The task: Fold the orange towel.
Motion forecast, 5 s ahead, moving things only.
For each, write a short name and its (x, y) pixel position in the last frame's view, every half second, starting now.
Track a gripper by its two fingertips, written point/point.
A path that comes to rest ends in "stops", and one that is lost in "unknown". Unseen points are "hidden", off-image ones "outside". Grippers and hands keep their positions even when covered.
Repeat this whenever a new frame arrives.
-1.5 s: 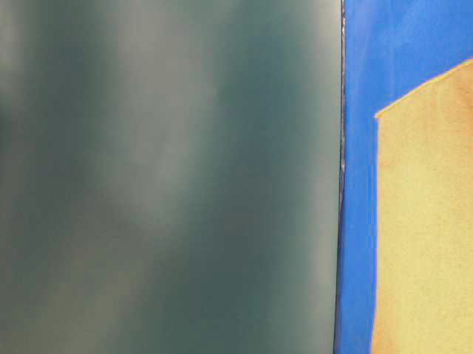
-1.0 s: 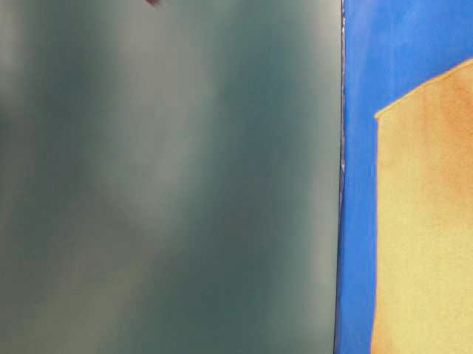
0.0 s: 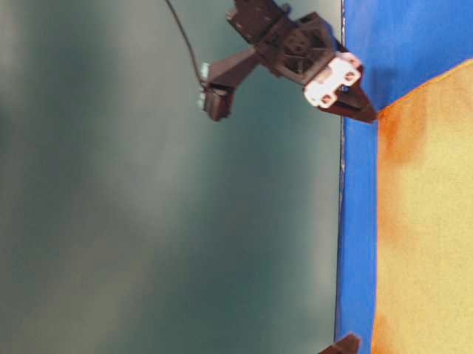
orange towel: (432, 221) (429, 221) (425, 220) (421, 220) (417, 219) (430, 212) (449, 203) stops
right gripper: (375, 117)/(371, 121) (367, 115)/(363, 119) (358, 114)/(355, 118) (350, 113)/(347, 117) (351, 107)/(348, 111) (380, 77)/(377, 81) (425, 58)/(422, 63) (458, 53)/(454, 60) (447, 69)/(441, 75) (436, 86)/(429, 90) (437, 93)/(431, 98)
left gripper: (359, 339)/(351, 335) (355, 337)/(348, 333) (350, 334)/(344, 331) (345, 332)/(341, 329) (353, 344)/(347, 341) outside outside outside outside outside outside

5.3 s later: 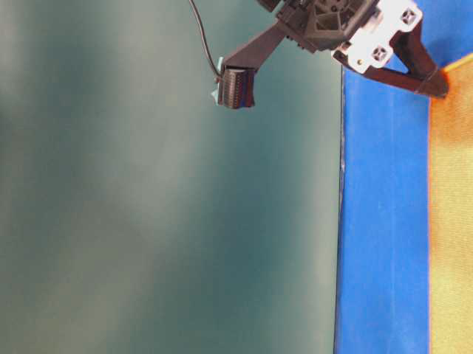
orange towel: (451, 203) (448, 206) (417, 204) (381, 206) (355, 211) (352, 154) (356, 75) (381, 24) (408, 71) (419, 106) (422, 109)
right gripper: (447, 91)/(444, 96) (436, 92)/(433, 96) (366, 88)/(362, 92) (304, 80)/(299, 85) (278, 83)/(274, 88) (265, 105)/(261, 109) (255, 112)/(252, 115) (277, 75)/(273, 78) (307, 117)/(303, 121) (316, 150)/(312, 154) (314, 157)/(310, 160)
left gripper: outside outside outside outside (268, 326)/(259, 322) (272, 196)/(262, 191) (278, 43)/(267, 39) outside (433, 108)/(422, 103) (421, 110)/(409, 104) (402, 112)/(388, 107)

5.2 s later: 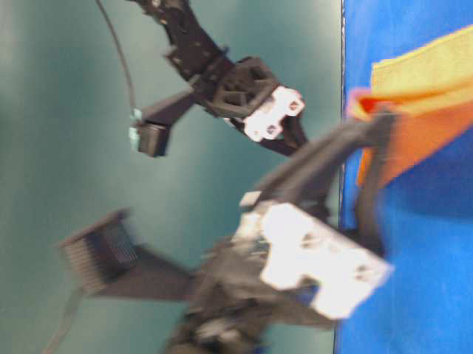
orange towel: (423, 111) (427, 130) (427, 130) (427, 130) (427, 130) (427, 130) (427, 131) (424, 131) (406, 128) (410, 124) (419, 121)
right gripper: (313, 159)/(310, 162) (269, 111)/(265, 114) (263, 16)/(251, 21) (287, 36)/(278, 41) (310, 56)/(304, 60) (341, 72)/(337, 76) (381, 82)/(377, 86) (383, 86)/(379, 90) (333, 85)/(329, 89) (344, 68)/(339, 73) (371, 49)/(365, 55)
left gripper: (395, 113)/(380, 108) (260, 184)/(241, 185) (262, 260)/(242, 257) (278, 226)/(263, 224) (294, 193)/(284, 190) (324, 174)/(318, 171) (374, 174)/(370, 170) (377, 177)/(372, 174) (337, 178)/(332, 174) (359, 185)/(353, 181) (397, 194)/(389, 189)

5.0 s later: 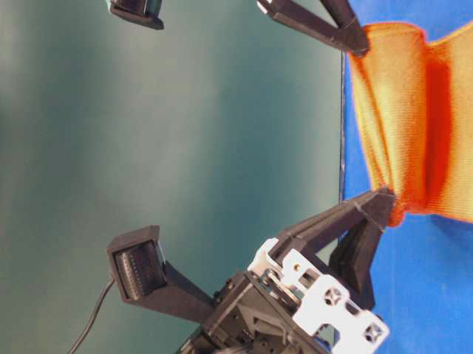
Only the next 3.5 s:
orange towel: (418, 121) (446, 118) (446, 122) stops
right gripper: (368, 49)/(362, 55) (443, 38)/(438, 44) (472, 31)/(452, 38) outside outside outside outside outside
left gripper: (394, 194)/(387, 189) (468, 198)/(460, 192) (472, 215)/(460, 202) outside outside outside outside outside

